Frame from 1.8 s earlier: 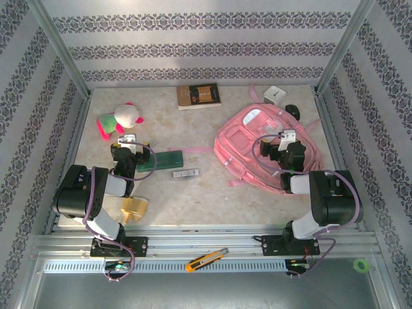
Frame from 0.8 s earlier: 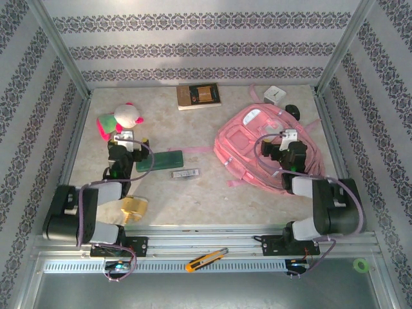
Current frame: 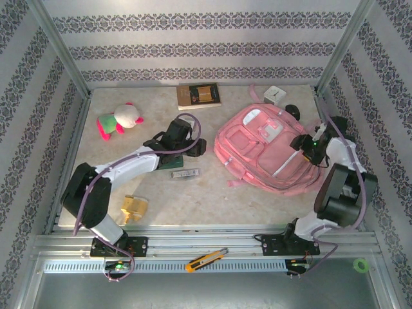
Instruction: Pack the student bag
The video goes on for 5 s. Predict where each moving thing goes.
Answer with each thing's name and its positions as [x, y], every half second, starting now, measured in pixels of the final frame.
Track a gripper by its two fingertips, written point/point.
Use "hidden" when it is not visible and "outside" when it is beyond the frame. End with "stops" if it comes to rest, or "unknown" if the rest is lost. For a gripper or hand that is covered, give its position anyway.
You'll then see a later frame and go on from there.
pink backpack: [268, 149] [252, 154] [246, 158] [241, 161] [240, 161] [236, 159] [232, 158] [231, 156] [228, 149] [223, 145] [220, 145]
small grey labelled case: [185, 173] [185, 173] [178, 174] [172, 175] hidden hidden hidden hidden hidden [172, 175] [172, 175]
robot's left gripper: [190, 143]/[203, 144] [193, 142]/[207, 144] [189, 149]/[202, 151] [210, 161]/[219, 172] [248, 171]/[249, 189] [238, 172]/[240, 188] [234, 165]/[236, 185] [242, 169]/[244, 183] [240, 152]/[240, 152] [225, 139]/[225, 140] [220, 135]/[220, 136]
robot's right gripper: [292, 146]/[302, 155] [261, 165]/[270, 173] [241, 169]/[253, 176] [263, 154]/[278, 155] [286, 172]/[293, 181] [264, 182]/[270, 189] [266, 169]/[272, 177] [268, 170]/[274, 178] [278, 153]/[285, 160] [276, 149]/[287, 148] [270, 160]/[277, 153]

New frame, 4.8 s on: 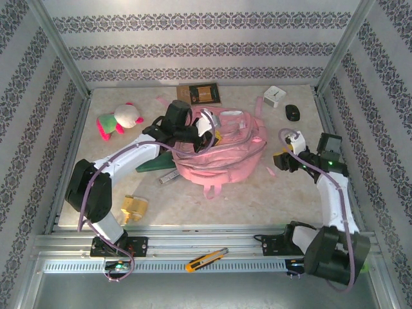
pink backpack: [220, 145] [220, 145] [220, 144] [220, 142] [220, 140] [220, 138] [221, 137] [220, 138] [218, 141] stops
robot's left gripper: [221, 137]/[221, 138] [219, 135]/[220, 135] [220, 135]/[220, 136] [220, 133]/[220, 134] [219, 127]/[220, 127] [224, 124]/[225, 125] [226, 123]/[227, 123] [228, 128]/[228, 128] [224, 134]/[225, 134] stops
robot's right gripper: [273, 155]/[282, 149] [268, 157]/[273, 150] [262, 151]/[266, 145] [264, 145]/[264, 145] [261, 150]/[261, 150] [251, 157]/[251, 157] [248, 158]/[248, 158] [242, 163]/[246, 165] [255, 149]/[264, 158] [245, 141]/[252, 152] [240, 138]/[242, 142]

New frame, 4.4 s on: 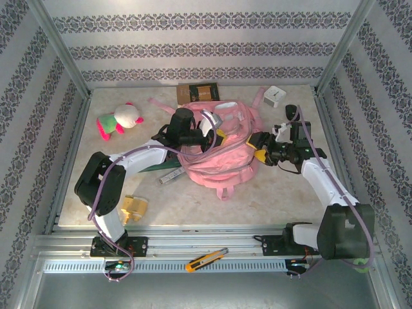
pink backpack: [219, 143] [218, 142] [218, 142] [217, 142] [214, 141] [211, 139] [210, 140] [212, 141] [218, 143] [224, 145] [228, 147]
robot's left gripper: [226, 136]/[226, 137] [224, 136]/[224, 136] [226, 132]/[227, 134] [198, 118]/[208, 124] [190, 153]/[201, 156] [205, 168]/[215, 169] [209, 161]/[210, 161] [201, 164]/[201, 164] [184, 160]/[184, 160] [192, 162]/[192, 162] [199, 168]/[199, 168]
robot's right gripper: [247, 142]/[254, 153] [239, 136]/[243, 144] [244, 147]/[244, 147] [233, 153]/[233, 153] [226, 148]/[226, 148] [218, 142]/[218, 142] [216, 142]/[216, 142] [224, 140]/[224, 140] [241, 141]/[241, 141] [248, 138]/[251, 144] [240, 160]/[252, 156]

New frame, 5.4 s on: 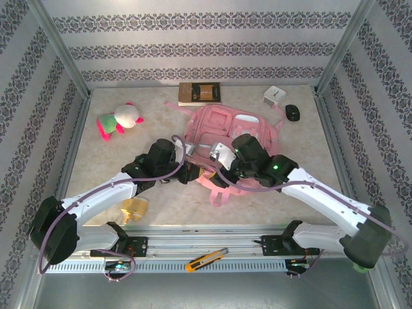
pink backpack: [231, 149] [234, 152] [237, 154] stops
robot's left gripper: [202, 171]/[202, 171] [202, 169]/[202, 169] [190, 160]/[190, 160] [192, 150]/[192, 150] [171, 138]/[183, 144] [162, 153]/[175, 158] [160, 153]/[174, 157] [157, 137]/[173, 138] [157, 132]/[169, 128] [167, 115]/[175, 109] [173, 110]/[179, 104]
robot's right gripper: [211, 176]/[219, 162] [219, 170]/[219, 170] [237, 178]/[237, 177] [241, 175]/[241, 175] [230, 179]/[230, 179] [226, 187]/[226, 187] [229, 188]/[227, 176] [225, 170]/[235, 159] [221, 152]/[235, 151] [215, 129]/[228, 132] [211, 121]/[223, 124]

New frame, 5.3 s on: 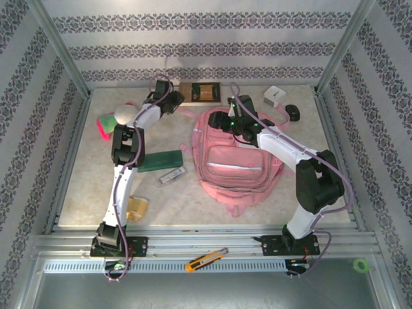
brown and black book: [200, 94] [200, 94] [200, 93] [200, 93] [201, 93] [198, 91] [194, 94] [198, 114] [203, 132] [215, 147] [212, 151]
robot's left gripper: [175, 105]/[180, 99] [176, 102]/[180, 97] [178, 98]/[182, 93] [180, 93]/[185, 86] [182, 91]/[187, 84] [181, 91]/[182, 90] [177, 63]/[178, 62] [187, 64]/[188, 63] [192, 121]/[193, 120] [205, 123]/[206, 122] [196, 134]/[197, 133]
robot's right gripper: [211, 120]/[223, 124] [211, 119]/[222, 123] [211, 120]/[222, 123] [209, 120]/[221, 124] [208, 120]/[219, 124] [207, 120]/[218, 124] [213, 110]/[224, 114] [249, 110]/[261, 115] [252, 135]/[265, 141] [241, 143]/[253, 149] [234, 144]/[246, 154]

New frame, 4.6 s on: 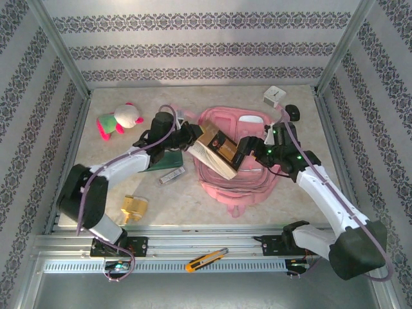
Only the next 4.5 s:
brown and black book: [216, 149] [210, 151] [209, 153] [207, 153] [209, 151] [214, 150] [213, 156] [211, 151] [215, 144] [221, 139]
robot's left gripper: [204, 132]/[204, 131] [193, 137]/[195, 135] [186, 148]/[187, 148] [181, 151]/[188, 148] [163, 140]/[177, 137] [169, 130]/[179, 148] [191, 144]/[191, 170] [203, 153]/[203, 155] [203, 140]/[204, 143] [208, 135]/[208, 138]
robot's right gripper: [239, 146]/[251, 154] [233, 146]/[244, 156] [229, 148]/[239, 160] [222, 149]/[226, 154] [224, 149]/[225, 150] [228, 135]/[230, 135] [223, 158]/[223, 155] [220, 153]/[220, 146] [236, 147]/[243, 133] [227, 151]/[227, 139]

